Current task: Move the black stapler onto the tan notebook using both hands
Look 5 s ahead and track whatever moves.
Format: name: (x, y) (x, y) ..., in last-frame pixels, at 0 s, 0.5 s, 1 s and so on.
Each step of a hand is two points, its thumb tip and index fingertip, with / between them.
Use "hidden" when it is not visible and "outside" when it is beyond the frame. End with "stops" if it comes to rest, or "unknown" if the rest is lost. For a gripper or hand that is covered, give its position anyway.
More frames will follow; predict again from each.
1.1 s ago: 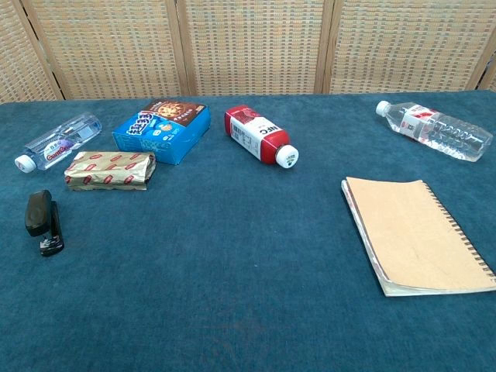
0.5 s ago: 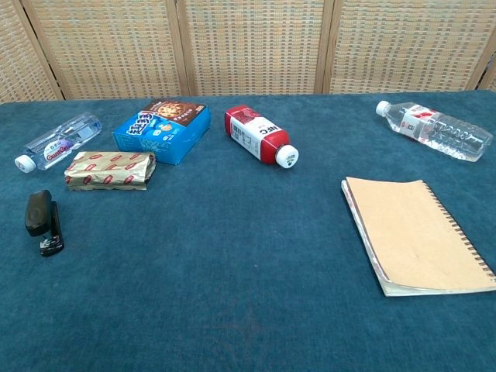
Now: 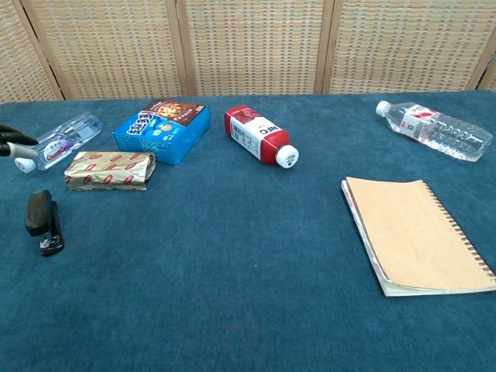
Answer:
black stapler: (45, 222) (46, 221) (67, 205) (164, 181) (260, 211) (277, 221) stops
left robot hand: (0, 194)/(37, 154) (18, 233)/(82, 206) (49, 217)/(71, 209) (150, 192)/(171, 183) (246, 218)/(277, 208) (254, 223)/(343, 200) (196, 151)/(268, 84) (128, 121)/(169, 27) outside outside outside
right robot hand: outside outside outside outside outside outside outside outside (436, 153)/(379, 106) (330, 197)/(236, 179) (300, 218)/(241, 215)

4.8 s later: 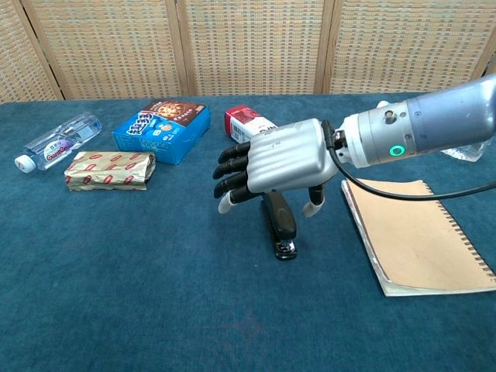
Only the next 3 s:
black stapler: (279, 222) (281, 222) (317, 186) (449, 226) (429, 224) (412, 229) (412, 229)
right robot hand: (305, 215)/(221, 211) (292, 223)/(270, 222) (328, 190)/(307, 184) (471, 220)/(440, 222) (449, 220)/(420, 223) (438, 207)/(355, 215) outside

